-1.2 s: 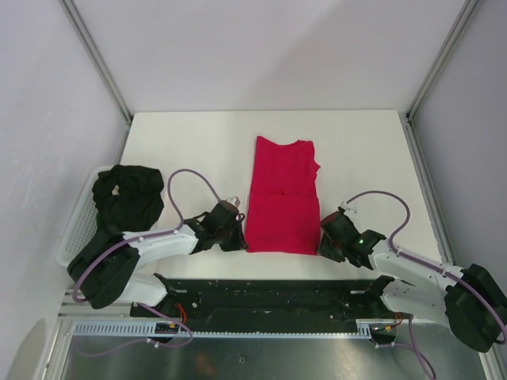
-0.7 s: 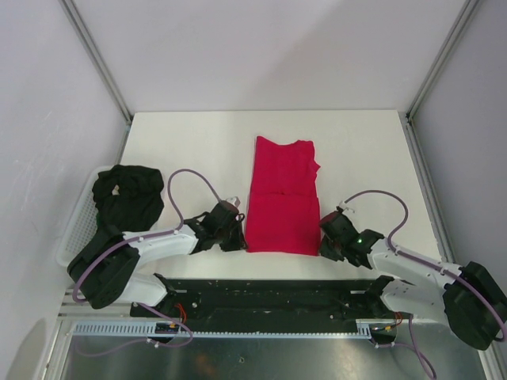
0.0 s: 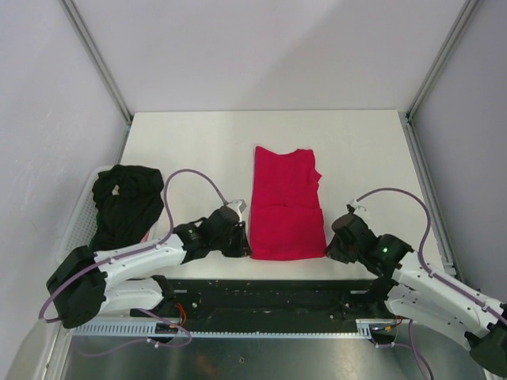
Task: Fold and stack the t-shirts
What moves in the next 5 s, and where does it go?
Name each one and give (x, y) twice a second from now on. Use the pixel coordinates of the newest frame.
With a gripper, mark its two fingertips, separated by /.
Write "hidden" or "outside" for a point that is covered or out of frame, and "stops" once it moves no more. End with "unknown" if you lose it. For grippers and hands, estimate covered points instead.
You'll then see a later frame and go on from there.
red t-shirt: (287, 206) (288, 186) (285, 172) (286, 195) (285, 214) (280, 219) (271, 215) (270, 215) (272, 210) stops
robot's left gripper: (252, 252)/(252, 252) (261, 182)/(261, 182) (258, 155)/(258, 155) (258, 173)/(258, 173) (251, 207)/(251, 207) (239, 199)/(239, 199) (225, 186)/(233, 182) (232, 190)/(232, 190) (240, 190)/(240, 190) (232, 187)/(232, 187) (232, 178)/(233, 178)
robot's right gripper: (327, 251)/(327, 251) (324, 182)/(324, 182) (305, 152)/(305, 152) (311, 174)/(311, 174) (319, 205)/(319, 205) (311, 185)/(312, 185) (309, 178)/(316, 181) (286, 189)/(289, 190) (285, 181)/(291, 183) (288, 182)/(296, 185) (294, 185)/(309, 187)

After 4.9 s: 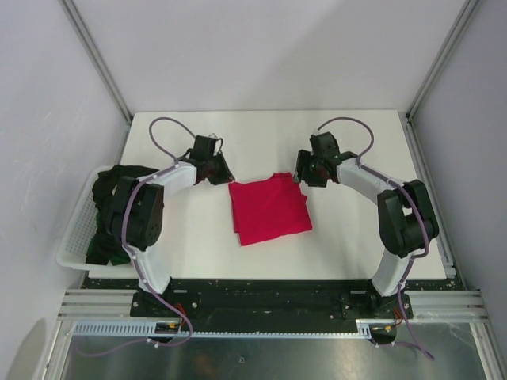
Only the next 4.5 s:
red t-shirt: (269, 209) (269, 209) (270, 209) (286, 199) (327, 159) (354, 142) (367, 137) stops
robot's left gripper: (232, 179)/(233, 179) (231, 177)/(233, 176) (228, 185)/(231, 185) (225, 193)/(227, 192) (221, 203)/(223, 202) (220, 204)/(222, 204) (219, 205)/(222, 205) (218, 205)/(223, 205) (214, 206)/(224, 205) (213, 210)/(235, 213)
robot's right gripper: (294, 182)/(308, 184) (295, 195)/(310, 197) (296, 198)/(299, 199) (315, 188)/(315, 188) (352, 145)/(352, 145) (381, 131)/(381, 131) (393, 126)/(393, 126) (389, 116)/(408, 122) (343, 140)/(365, 149) (315, 187)/(339, 193)

